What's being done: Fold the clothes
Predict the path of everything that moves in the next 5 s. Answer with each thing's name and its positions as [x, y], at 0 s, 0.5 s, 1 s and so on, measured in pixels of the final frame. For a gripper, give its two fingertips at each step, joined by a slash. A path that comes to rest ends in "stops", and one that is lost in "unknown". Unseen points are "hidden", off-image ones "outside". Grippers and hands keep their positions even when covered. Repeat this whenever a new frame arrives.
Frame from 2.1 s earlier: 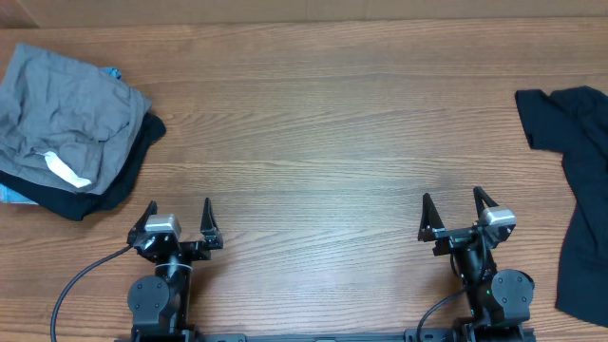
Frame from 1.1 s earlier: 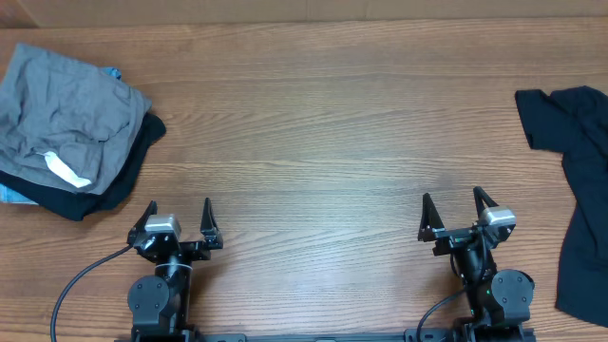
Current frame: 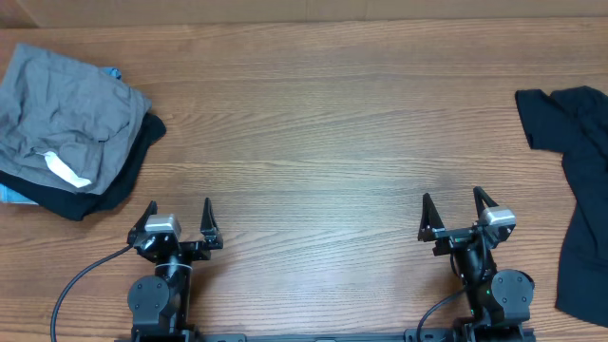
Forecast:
black t-shirt: [585, 190] [585, 190] [585, 190] [585, 190] [585, 190] [585, 190] [585, 190] [585, 190] [580, 188] [541, 161] [412, 146]
robot's right gripper: [424, 194]/[472, 189] [424, 194]/[472, 188] [431, 190]/[474, 187] [496, 105]/[557, 120] [584, 29]/outside [601, 60]/outside [574, 68]/[601, 91] [545, 81]/[566, 101] [549, 97]/[549, 97] [424, 83]/[424, 83] [262, 148]/[262, 148]

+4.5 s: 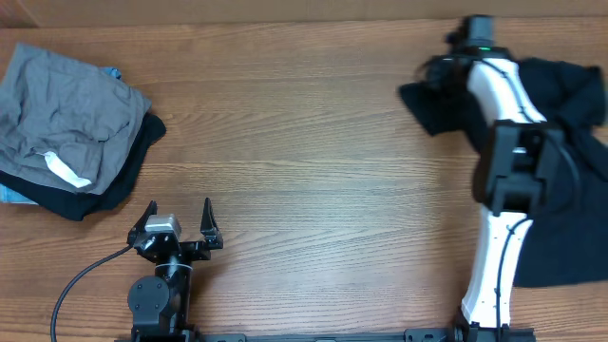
black t-shirt: [541, 161] [412, 146] [357, 157] [351, 158] [351, 158] [351, 158] [351, 158] [351, 158] [356, 159] [372, 168] [376, 170]
robot's right gripper: [424, 83]/[424, 83] [262, 148]/[262, 148] [221, 202]/[221, 202] [200, 183]/[216, 169] [354, 98]/[387, 99] [425, 97]/[470, 112] [415, 195]/[457, 214] [419, 222]/[460, 246] [440, 206]/[477, 234] [488, 211]/[521, 248] [456, 169]/[486, 194]

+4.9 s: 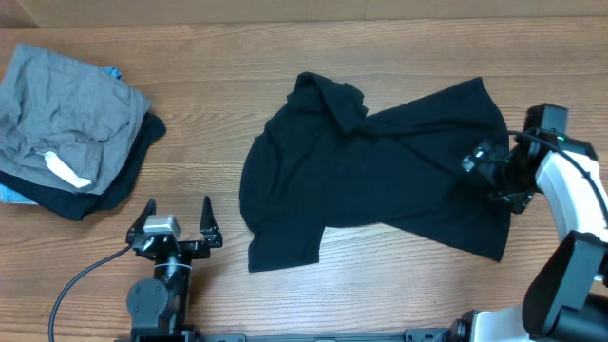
black t-shirt: [376, 170] [376, 170] [376, 170] [376, 170] [376, 170] [376, 170] [376, 170] [376, 169] [374, 165] [372, 161] [371, 158]
robot's left gripper: [154, 202]/[206, 197] [172, 161]/[228, 177] [278, 82]/[316, 106] [330, 89]/[340, 135] [333, 96]/[336, 135] [341, 106]/[342, 141] [347, 103]/[347, 105] [350, 77]/[350, 77] [332, 31]/[332, 31] [324, 21]/[324, 21] outside
robot's right gripper: [463, 167]/[498, 198] [453, 181]/[453, 181] [455, 182]/[455, 182] [445, 174]/[467, 188] [445, 172]/[470, 188] [445, 170]/[470, 185] [446, 169]/[472, 185] [446, 169]/[472, 185] [446, 169]/[472, 184] [446, 169]/[472, 184] [445, 172]/[473, 189]

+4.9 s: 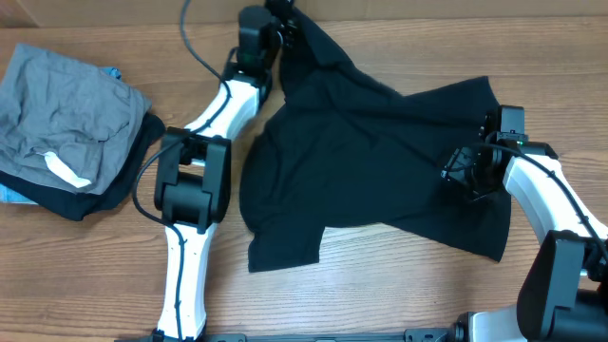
black t-shirt: [371, 158] [371, 158] [371, 159] [371, 159] [371, 159] [371, 159] [371, 159] [371, 159] [365, 158] [356, 158] [347, 159]
robot's left gripper: outside [255, 11]/[270, 16] [267, 102]/[286, 105] [285, 113]/[288, 114] [304, 121]/[324, 128] [249, 115]/[289, 120] [225, 132]/[260, 129] [248, 158]/[273, 154] [250, 160]/[250, 160] [217, 160]/[219, 160] [187, 157]/[220, 154]
robot's right gripper: [446, 173]/[472, 188] [444, 171]/[473, 188] [442, 171]/[472, 188] [441, 171]/[472, 189] [441, 171]/[472, 189] [441, 171]/[472, 189] [441, 171]/[472, 189] [460, 186]/[467, 191] [473, 193]/[476, 195] [477, 198]/[478, 199] [479, 166]/[495, 175]

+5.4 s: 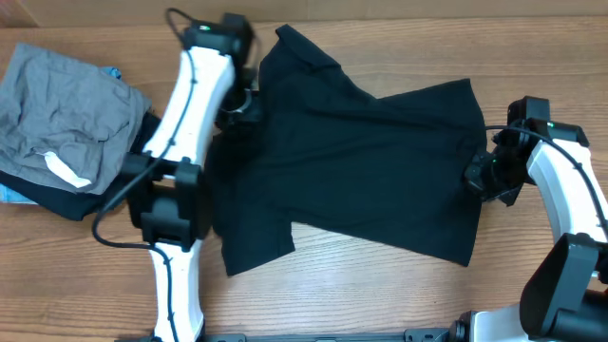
black t-shirt: [345, 160] [345, 160] [348, 159] [354, 159] [358, 159] [359, 159] [359, 159] [359, 160] stops
robot's left gripper: [243, 135]/[249, 136] [284, 190]/[284, 190] [286, 215]/[286, 215] [277, 236]/[277, 236] [281, 237]/[281, 237] [288, 114]/[295, 115] [263, 65]/[290, 64] [271, 101]/[281, 102] [262, 134]/[269, 134] [274, 74]/[300, 77] [273, 92]/[298, 95]
robot's right gripper: [465, 191]/[465, 191] [454, 209]/[454, 209] [458, 210]/[458, 210] [475, 198]/[475, 198] [488, 196]/[488, 196] [495, 123]/[495, 123] [442, 74]/[474, 80] [426, 91]/[455, 96] [432, 88]/[457, 92] [457, 88]/[457, 88] [468, 78]/[480, 77]

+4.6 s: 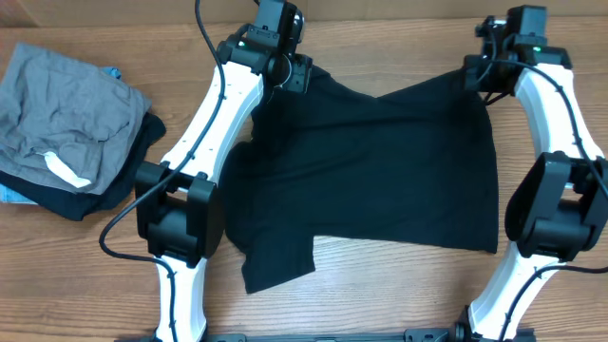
black t-shirt: [360, 164] [360, 164] [360, 164] [361, 163] [363, 160] [364, 153] [363, 152] [362, 152] [361, 151] [355, 149] [352, 148]
robot's left gripper: [275, 74]/[302, 77] [273, 92]/[298, 94] [272, 93]/[297, 95] [272, 92]/[296, 94] [280, 88]/[289, 88] [263, 65]/[271, 66] [242, 61]/[272, 63] [232, 87]/[260, 80] [254, 93]/[254, 93] [228, 56]/[230, 56] [193, 53]/[237, 51]
robot's right gripper: [469, 77]/[469, 77] [462, 83]/[480, 83] [463, 91]/[482, 90] [473, 89]/[473, 89] [487, 69]/[487, 69] [496, 66]/[496, 66] [475, 65]/[517, 66] [458, 73]/[462, 73] [455, 86]/[457, 86] [465, 86]/[465, 86] [463, 90]/[463, 90]

